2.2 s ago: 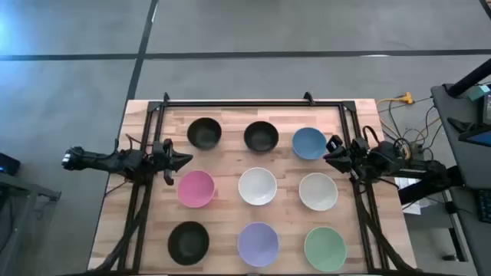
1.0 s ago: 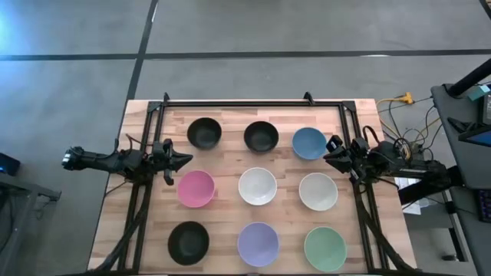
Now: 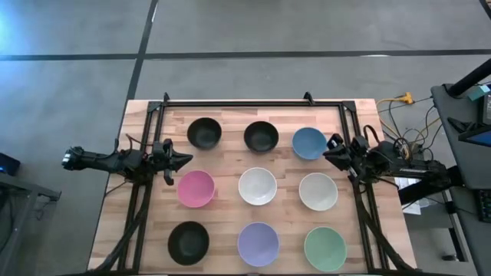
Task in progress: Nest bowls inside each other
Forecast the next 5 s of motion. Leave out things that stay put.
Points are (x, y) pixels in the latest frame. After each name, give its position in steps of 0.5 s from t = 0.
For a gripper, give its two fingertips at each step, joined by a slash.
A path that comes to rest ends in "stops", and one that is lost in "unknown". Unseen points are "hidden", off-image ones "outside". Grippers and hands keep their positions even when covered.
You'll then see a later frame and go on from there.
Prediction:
robot's left gripper: (194, 158)/(194, 158) (194, 158)/(194, 158) (189, 143)/(189, 143) (160, 119)/(160, 119) (110, 101)/(110, 101) (139, 109)/(139, 109) (207, 152)/(207, 152) (204, 172)/(204, 172) (198, 174)/(198, 175) stops
robot's right gripper: (324, 155)/(323, 153) (325, 151)/(323, 152) (341, 126)/(338, 126) (308, 116)/(306, 116) (275, 116)/(273, 115) (312, 115)/(308, 112) (316, 150)/(317, 149) (317, 188)/(317, 186) (283, 160)/(283, 157) (308, 150)/(309, 148) (304, 155)/(306, 151)

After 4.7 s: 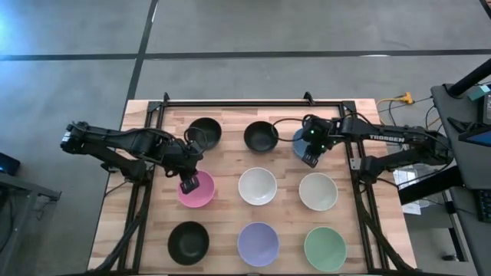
blue bowl: (309, 143) (309, 143) (309, 143) (310, 143) (295, 159) (274, 180) (260, 183) (252, 177) (255, 182) (258, 185) (260, 186)
robot's right gripper: (305, 154)/(306, 151) (304, 156)/(307, 151) (305, 161)/(306, 156) (306, 160)/(306, 160) (295, 140)/(295, 140) (290, 164)/(290, 164) (265, 205)/(265, 205) (264, 194)/(264, 194) (267, 200)/(267, 200) stops

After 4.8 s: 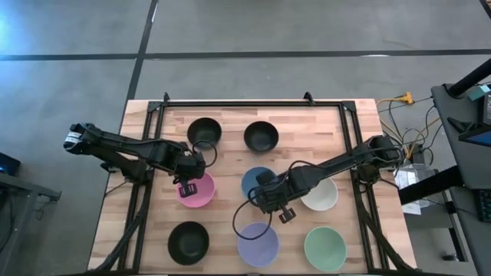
white bowl: (318, 192) (318, 192) (318, 192) (318, 192) (319, 193) (302, 186) (275, 183) (259, 183) stops
robot's right gripper: (268, 203)/(266, 199) (264, 190)/(264, 188) (300, 172)/(300, 169) (305, 179)/(304, 171) (307, 181)/(305, 177) (303, 169)/(303, 169) (279, 158)/(279, 158) (269, 174)/(269, 174) (274, 172)/(274, 172) (273, 174)/(273, 174) (270, 175)/(273, 173)

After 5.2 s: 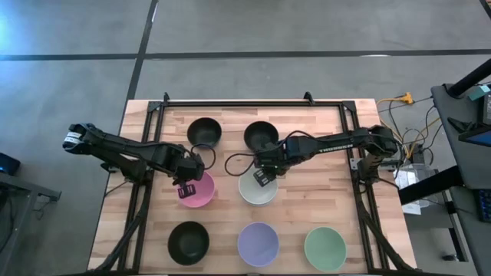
pink bowl: (196, 189) (196, 189) (196, 189) (197, 188) (218, 181) (253, 174) (264, 180) (259, 182) stops
robot's left gripper: (190, 175)/(190, 175) (178, 174)/(178, 174) (183, 171)/(186, 173) (183, 177)/(183, 177) (205, 167)/(205, 167) (249, 162)/(249, 162) (251, 169)/(251, 169) (247, 169)/(247, 169) stops
robot's right gripper: (268, 174)/(273, 171) (270, 155)/(275, 151) (283, 144)/(287, 141) (284, 144)/(289, 141) (299, 148)/(303, 144) (311, 162)/(314, 158) (320, 162)/(323, 158) (322, 157)/(324, 154) stops

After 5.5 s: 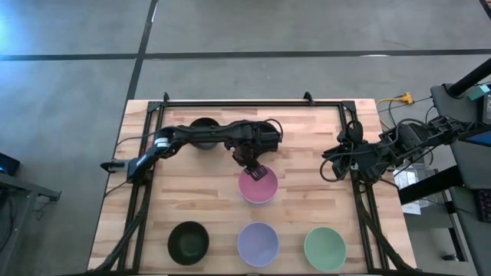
black bowl: (188, 243) (188, 243) (188, 243) (192, 239) (210, 219) (240, 178) (254, 174) (262, 173) (262, 177) (261, 178) (259, 181)
robot's left gripper: (244, 166)/(249, 171) (226, 174)/(228, 182) (200, 215)/(200, 225) (190, 220)/(192, 227) (192, 217)/(192, 217) (231, 163)/(231, 163) (257, 157)/(257, 157) (249, 163)/(249, 163) (249, 165)/(249, 165) (247, 166)/(247, 166) (244, 168)/(244, 168)
robot's right gripper: (322, 155)/(323, 153) (321, 156)/(323, 154) (319, 155)/(320, 153) (318, 158)/(320, 156) (318, 158)/(320, 156) (314, 155)/(316, 153) (309, 156)/(310, 154) (307, 158)/(309, 156) (309, 159)/(311, 156) (312, 158)/(313, 156) (314, 157)/(315, 154)

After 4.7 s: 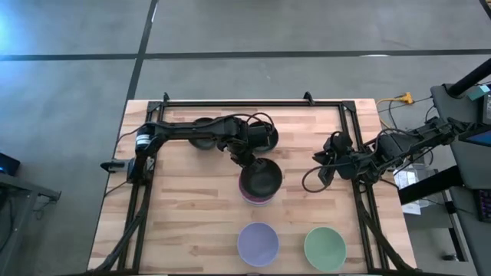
green bowl: (325, 249) (325, 249) (325, 249) (325, 249) (325, 249) (325, 249) (324, 249) (319, 248) (313, 247) (293, 225) (250, 172)
robot's left gripper: (247, 166)/(247, 166) (243, 169)/(243, 169) (243, 169)/(243, 169) (243, 171)/(244, 172) (243, 167)/(248, 171) (233, 179)/(234, 185) (195, 187)/(196, 193) (182, 203)/(184, 208) (182, 206)/(184, 211) (185, 207)/(185, 212) (195, 212)/(195, 217)
robot's right gripper: (313, 157)/(314, 155) (314, 156)/(316, 154) (316, 155)/(317, 153) (316, 155)/(317, 153) (316, 155)/(317, 153) (320, 199)/(320, 196) (316, 220)/(315, 217) (318, 236)/(317, 234) (318, 236)/(318, 236) (285, 210)/(285, 210) (253, 159)/(253, 159)

